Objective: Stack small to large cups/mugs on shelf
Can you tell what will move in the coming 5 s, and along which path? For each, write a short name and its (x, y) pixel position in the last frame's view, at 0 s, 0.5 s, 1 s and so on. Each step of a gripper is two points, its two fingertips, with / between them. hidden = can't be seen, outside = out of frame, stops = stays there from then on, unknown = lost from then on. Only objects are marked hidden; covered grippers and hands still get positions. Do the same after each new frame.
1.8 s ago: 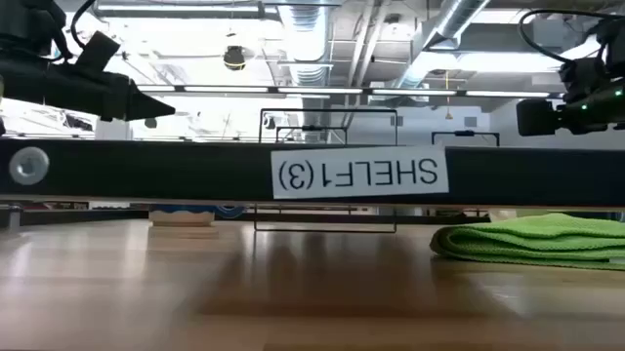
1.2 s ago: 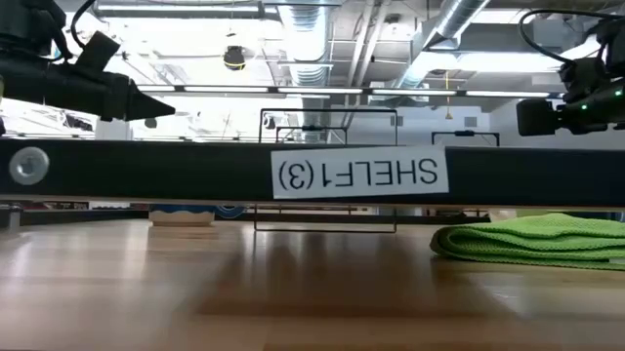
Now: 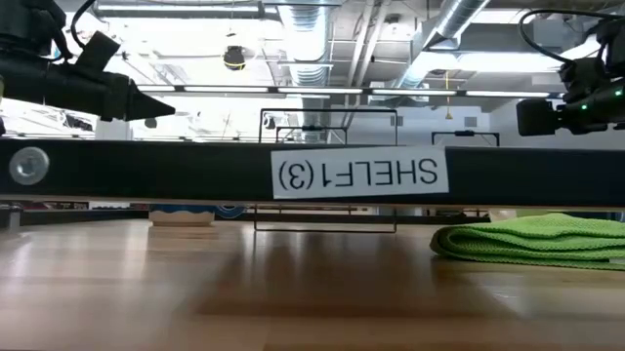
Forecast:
robot's left gripper: (170, 112)/(174, 112) (170, 111)/(174, 112) (170, 111)/(174, 112) (170, 111)/(174, 112) (170, 112)/(174, 112) (170, 111)/(174, 112) (174, 104)/(177, 101) (176, 98)/(178, 92) (173, 20)/(168, 7) (194, 1)/outside outside

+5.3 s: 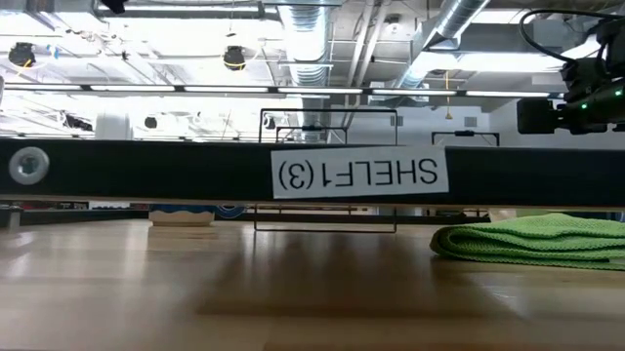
robot's left gripper: (120, 13)/(121, 3) outside outside outside outside outside outside outside outside outside outside
robot's right gripper: (536, 127)/(561, 126) (534, 131)/(558, 130) (530, 141)/(555, 139) (530, 141)/(555, 139) (527, 141)/(551, 139) (523, 142)/(546, 141) stops

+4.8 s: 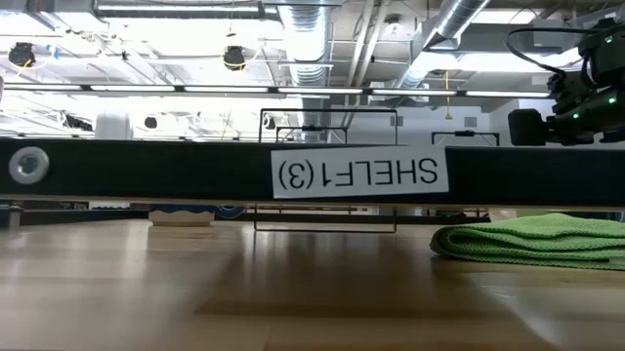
pale yellow mug: hidden hidden hidden (0, 151) (0, 150) (0, 148) (90, 122) (200, 98) (292, 97) (324, 117) (327, 137)
robot's left gripper: outside outside outside outside outside outside outside (157, 80)/(159, 81) (249, 78)/(251, 78) (286, 108)/(287, 107) (284, 131)/(285, 131)

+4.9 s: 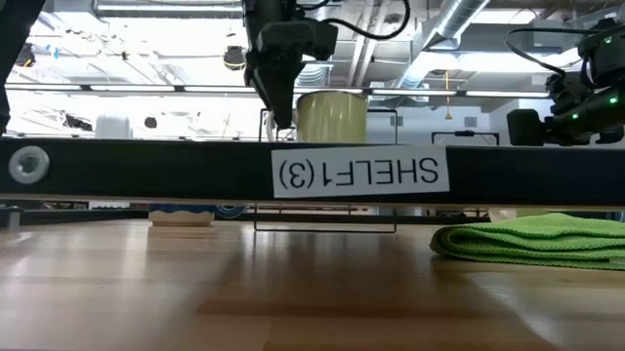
robot's left gripper: (285, 128)/(286, 128) (286, 138)/(286, 137) (281, 142)/(281, 141) (272, 143)/(271, 143) (273, 139)/(273, 138) (272, 102)/(273, 99) (276, 30)/(278, 29) outside (203, 45)/(205, 42) (190, 79)/(191, 77) (186, 101)/(187, 101)

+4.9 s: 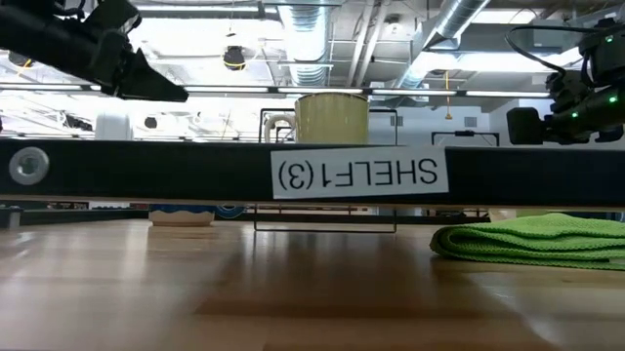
robot's left gripper: (187, 97)/(188, 96) (184, 107)/(185, 107) (177, 121)/(178, 123) (174, 127)/(175, 128) (169, 136)/(170, 136) (180, 115)/(181, 115) (185, 105)/(186, 105) stops
robot's right gripper: (519, 140)/(541, 139) (508, 120)/(528, 121) (493, 83)/(508, 89) (481, 60)/(492, 72) (482, 57)/(493, 69) (479, 58)/(492, 72) (484, 67)/(496, 81) (507, 107)/(523, 118) (512, 129)/(531, 138) (513, 154)/(534, 158) (517, 172)/(539, 173)

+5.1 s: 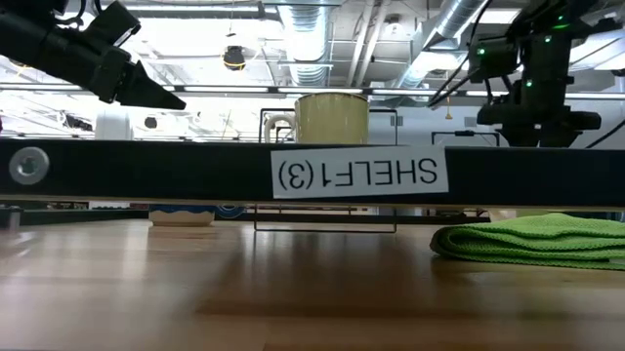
green and white mug: (520, 189) (520, 189) (520, 189) (518, 189) (516, 189) (502, 165) (490, 138) (476, 113) (448, 114) (406, 104) (364, 94)
robot's left gripper: (184, 105)/(185, 105) (184, 105)/(185, 105) (184, 105)/(185, 105) (184, 105)/(185, 105) (184, 105)/(185, 105) (184, 105)/(185, 105) (184, 105)/(185, 105) (184, 106)/(186, 105) (183, 109)/(185, 108) (180, 118)/(180, 117) (178, 121)/(177, 120)
robot's right gripper: (518, 175)/(539, 175) (518, 181)/(539, 180) (516, 180)/(533, 180) (522, 180)/(527, 180) (522, 179)/(522, 179) (518, 172)/(518, 172) (502, 128)/(502, 128) (494, 110)/(494, 110) (452, 103)/(452, 103) (414, 70)/(414, 70) (402, 85)/(402, 85)

